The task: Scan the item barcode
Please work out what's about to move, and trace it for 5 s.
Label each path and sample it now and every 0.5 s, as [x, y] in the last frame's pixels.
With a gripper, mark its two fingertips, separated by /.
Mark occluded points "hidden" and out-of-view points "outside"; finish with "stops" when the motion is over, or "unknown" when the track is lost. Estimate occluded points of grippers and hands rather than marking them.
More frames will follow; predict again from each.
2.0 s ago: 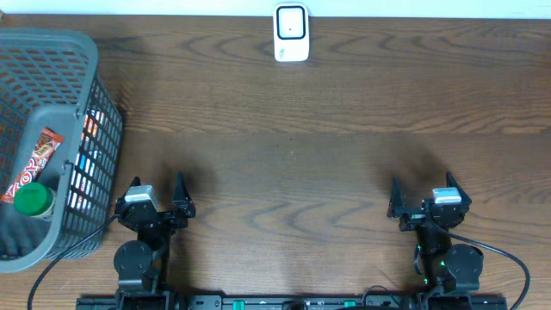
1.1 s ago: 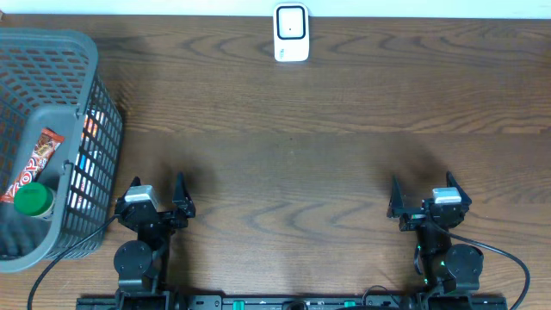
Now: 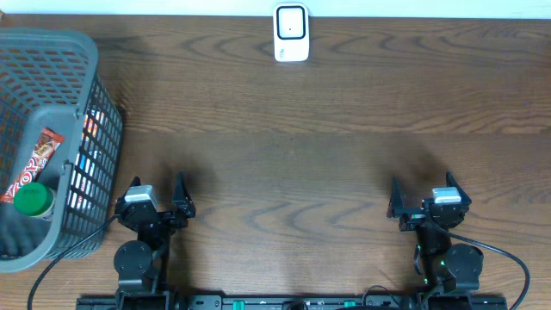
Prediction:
robot's left gripper: [140, 179]/[178, 174] [140, 179]/[178, 174] [140, 179]/[178, 174] [165, 179]/[203, 183] [155, 147]/[198, 155] [66, 117]/[123, 105] outside [0, 215]/[15, 172] [13, 218]/[28, 180] [17, 217]/[33, 181] [23, 217]/[38, 182]

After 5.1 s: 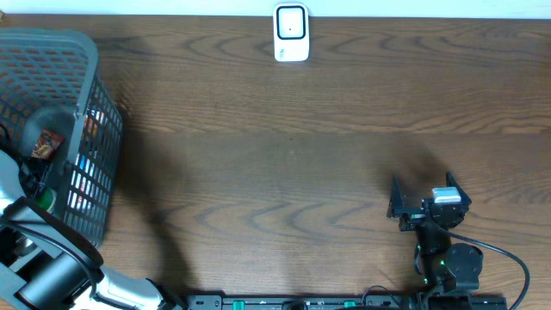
green-lidded jar: [35, 201] hidden hidden hidden [163, 125] [240, 141] hidden [240, 160] stops
robot's left gripper: [22, 216]/[37, 181] [36, 219]/[49, 188] [34, 210]/[43, 184] [27, 143]/[38, 114] [185, 124]/[208, 111] [231, 152]/[255, 142] [231, 165]/[248, 140] [223, 160]/[251, 134] [24, 89]/[71, 45] outside [26, 168]/[65, 141]

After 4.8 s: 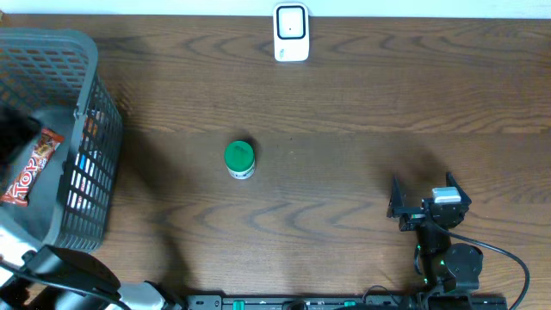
white box with green and blue print: [84, 180] [84, 180] [84, 180] [82, 179] [80, 179] [54, 151] [67, 111] [209, 122] [330, 151] [379, 179] [387, 189]
robot's left gripper: [10, 160]/[44, 126] [26, 178]/[69, 157] [50, 184]/[91, 169] [65, 186]/[99, 174] [73, 184]/[92, 176] [41, 161]/[63, 151] [37, 116]/[64, 107] [206, 115]/[224, 121] [320, 161]/[337, 170] [308, 166]/[330, 177] [267, 101]/[307, 121]

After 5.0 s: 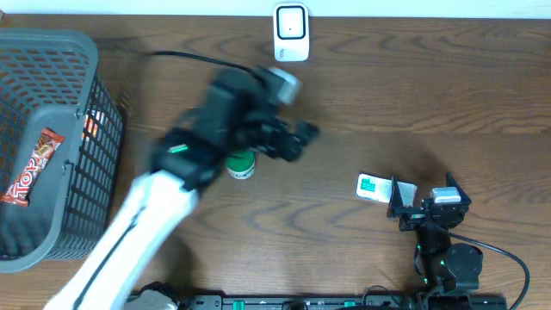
small orange packet: [91, 126] [91, 126] [91, 126] [91, 126] [90, 128] [89, 131] [89, 134] [89, 137] [86, 140] [49, 129] [105, 108]
robot's left gripper: [267, 101]/[307, 121] outside/[17, 76] [23, 138]/[40, 96] [62, 136]/[80, 99] [83, 139]/[99, 105] [79, 140]/[96, 106] [74, 145]/[94, 112] [75, 147]/[95, 115] [77, 149]/[91, 128] [53, 154]/[68, 131] [33, 110]/[55, 81]

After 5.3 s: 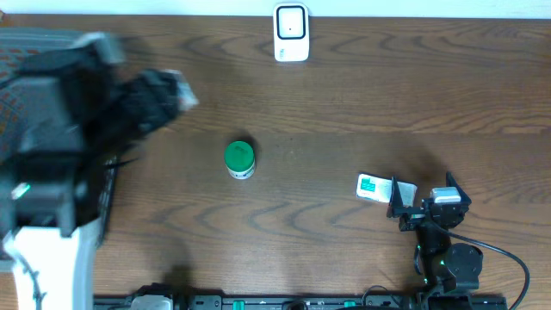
small orange packet: [179, 92] [279, 135] [301, 160] [301, 166] stops
robot's left gripper: [147, 95]/[177, 81] [264, 123]/[292, 123] [289, 153]/[314, 156] [278, 135]/[318, 145] [38, 94]/[104, 71] outside/[17, 132] [26, 180]/[37, 137] [36, 183]/[32, 144] [45, 184]/[32, 148] [41, 184]/[27, 148] [44, 180]/[38, 163]

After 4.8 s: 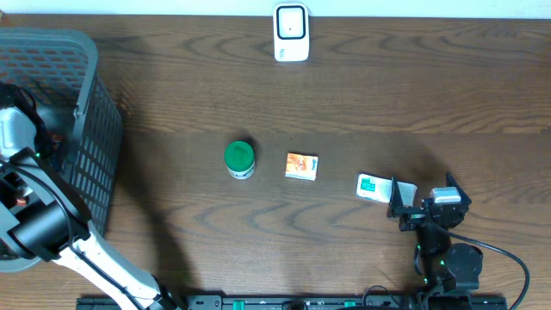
red candy bar: [37, 170] [39, 176] [44, 177] [62, 167] [62, 167] [62, 167] [62, 167] [63, 167] [61, 163] [14, 122] [71, 110]
robot's left gripper: [48, 186]/[37, 157] [44, 178]/[42, 172] [53, 177]/[53, 175] [27, 124]/[26, 123] [4, 163]/outside [49, 171]/[41, 136] [65, 170]/[57, 137] [74, 168]/[71, 151] [70, 162]/[70, 161] outside [106, 114]/[107, 112]

